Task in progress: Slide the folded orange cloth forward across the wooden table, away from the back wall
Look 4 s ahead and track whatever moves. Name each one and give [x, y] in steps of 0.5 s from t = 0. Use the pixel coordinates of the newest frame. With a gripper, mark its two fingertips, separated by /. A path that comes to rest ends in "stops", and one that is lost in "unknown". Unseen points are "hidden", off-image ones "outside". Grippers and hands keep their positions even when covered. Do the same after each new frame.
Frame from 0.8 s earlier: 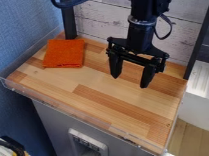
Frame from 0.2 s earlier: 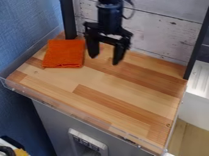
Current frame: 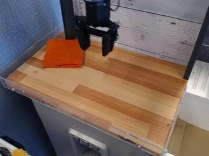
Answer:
folded orange cloth: [64, 54] [64, 54] [64, 54] [64, 54] [64, 54] [64, 54] [64, 54] [66, 55] [69, 59]
black robot gripper: [85, 50]/[105, 56] [69, 35]/[87, 39] [61, 26]/[78, 30] [62, 31]/[69, 32] [66, 42]/[69, 42] [68, 50]/[71, 51] [69, 54]/[72, 54] [71, 56]/[74, 57] [74, 60]/[76, 61]

